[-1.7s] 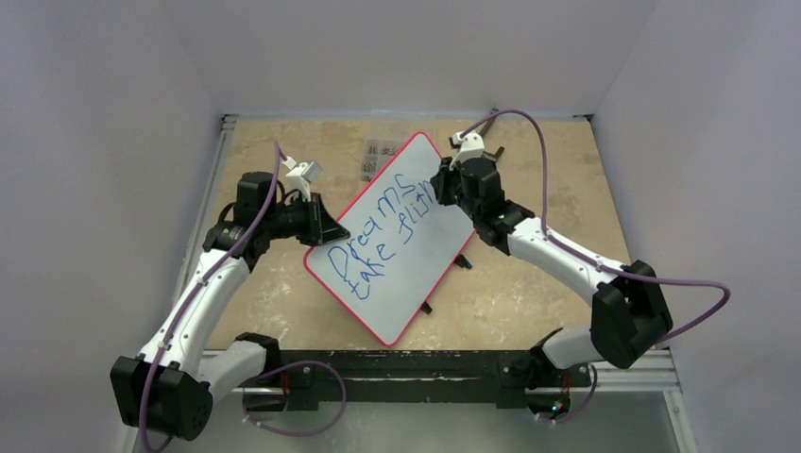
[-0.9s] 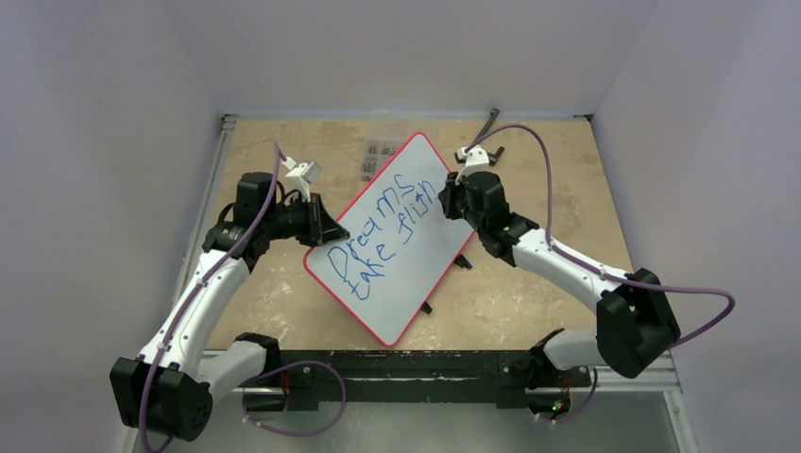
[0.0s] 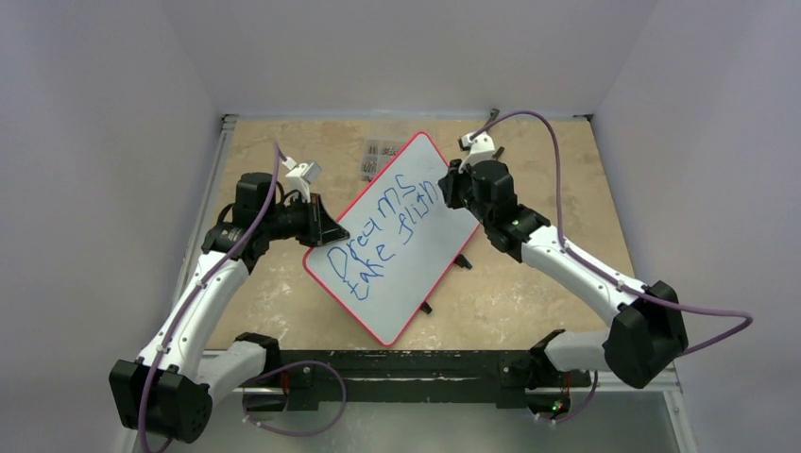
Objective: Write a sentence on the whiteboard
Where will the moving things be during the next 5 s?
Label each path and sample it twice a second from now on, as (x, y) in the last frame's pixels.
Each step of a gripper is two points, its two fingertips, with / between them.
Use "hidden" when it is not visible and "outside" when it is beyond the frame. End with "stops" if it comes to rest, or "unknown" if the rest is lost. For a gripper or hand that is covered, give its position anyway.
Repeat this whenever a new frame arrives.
white marker pen: (451, 186) (451, 181) (452, 175) (449, 172) (446, 172) (450, 183) (456, 192) (458, 194) (460, 183) (462, 187) (432, 244)
robot's right gripper: (442, 181)/(443, 181) (439, 182)/(440, 181) (443, 171)/(444, 171) (441, 167)/(442, 167) (437, 168)/(438, 168) (441, 179)/(442, 179) (446, 190)/(447, 190) (450, 191)/(451, 191) (451, 179)/(452, 179) (452, 180)/(453, 180) (420, 239)/(421, 239)

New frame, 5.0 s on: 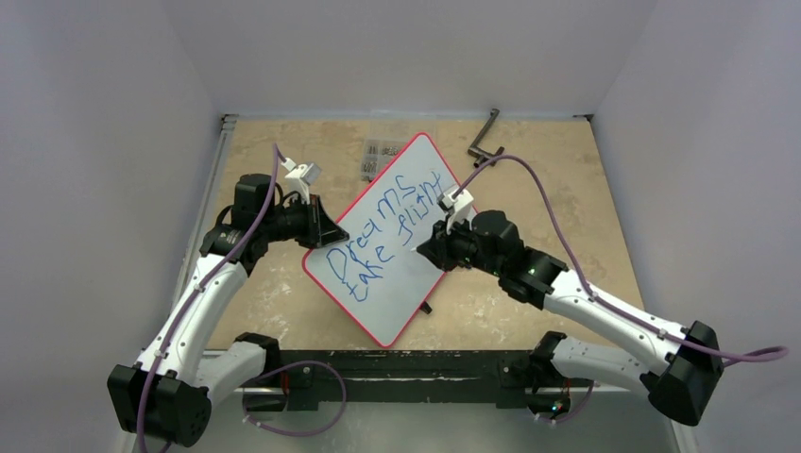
white marker pen: (429, 249) (419, 290) (402, 298) (396, 292) (395, 292) (396, 296) (405, 308) (406, 309) (400, 299) (393, 289) (393, 283)
robot's right gripper: (420, 246)/(421, 245) (409, 288)/(410, 287) (391, 298)/(391, 297) (385, 290)/(386, 289) (385, 289)/(385, 288) (387, 294)/(388, 293) (396, 313)/(397, 312) (398, 312)/(398, 311) (386, 290)/(387, 289) (380, 284)/(381, 284) (382, 279)/(383, 278)

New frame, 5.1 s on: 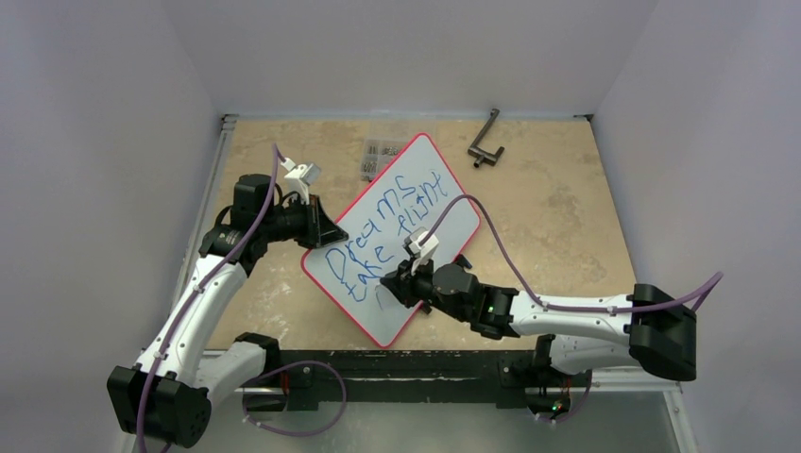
white marker pen: (393, 282) (398, 282) (402, 284) (402, 284) (406, 288) (417, 293) (417, 277) stops
robot's right gripper: (384, 277)/(384, 276) (388, 275)/(388, 274) (393, 280)/(394, 280) (393, 280)/(394, 280) (394, 280)/(395, 280) (411, 294)/(412, 294) (407, 270)/(408, 270) (410, 265)/(410, 264) (404, 266)/(405, 266) (404, 268)/(405, 267) (411, 268)/(412, 267)

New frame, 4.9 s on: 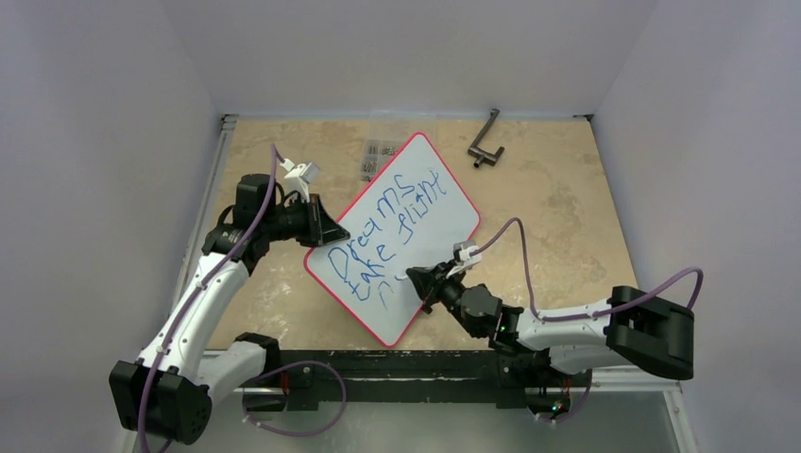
white marker pen: (419, 275) (413, 265) (412, 268) (414, 271) (424, 265) (423, 257) (421, 254) (423, 258) (427, 259) stops
robot's right gripper: (410, 269)/(411, 269) (405, 258)/(406, 257) (402, 260)/(403, 260) (405, 266)/(406, 266) (415, 258)/(416, 257) (416, 247)/(417, 247) (413, 246)/(414, 246) (414, 250)/(415, 249) (420, 254)/(421, 253) (415, 240)/(416, 240) (419, 244)/(420, 244)

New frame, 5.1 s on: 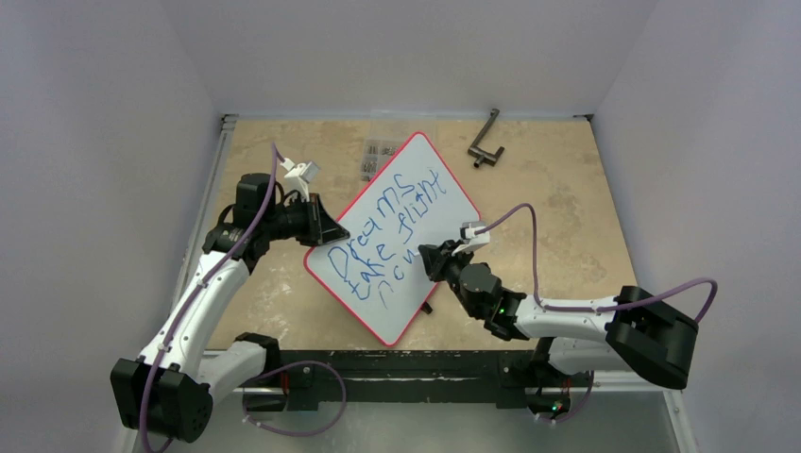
white marker pen: (429, 254) (432, 251) (431, 241) (431, 235) (435, 233) (442, 233) (448, 235) (446, 249) (438, 248) (443, 250) (469, 242)
robot's right gripper: (422, 246)/(423, 246) (426, 248)/(427, 248) (424, 231)/(425, 231) (423, 226)/(424, 226) (428, 224)/(429, 223) (437, 221)/(438, 220) (442, 226)/(443, 225) (437, 240)/(438, 240) (432, 241)/(433, 241) (435, 242)/(436, 242) (463, 232)/(464, 232)

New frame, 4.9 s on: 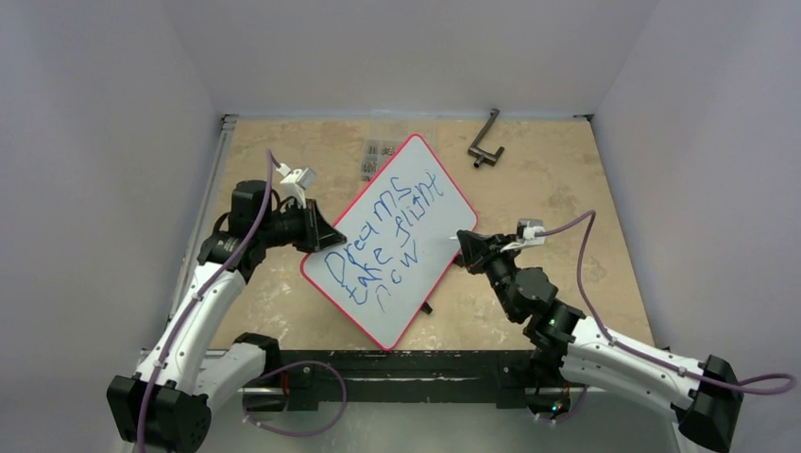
white marker pen: (468, 241) (474, 245) (476, 245) (479, 243) (491, 213) (510, 168) (560, 150) (580, 148) (580, 152) (577, 158) (573, 161)
robot's left gripper: (343, 238)/(343, 238) (330, 243)/(337, 244) (326, 242)/(339, 244) (322, 233)/(338, 237) (344, 202)/(362, 219) (422, 222)/(421, 252) (471, 244)/(463, 267) (472, 258)/(465, 274) (480, 258)/(474, 271) (477, 261)/(472, 272) (474, 265)/(473, 267)
robot's right gripper: (461, 231)/(462, 231) (467, 235)/(468, 235) (469, 235)/(470, 235) (472, 234)/(473, 234) (483, 202)/(485, 202) (502, 146)/(504, 146) (549, 137)/(551, 138) (572, 132)/(573, 132) (570, 140)/(571, 140) (563, 144)/(564, 144) (558, 146)/(559, 147)

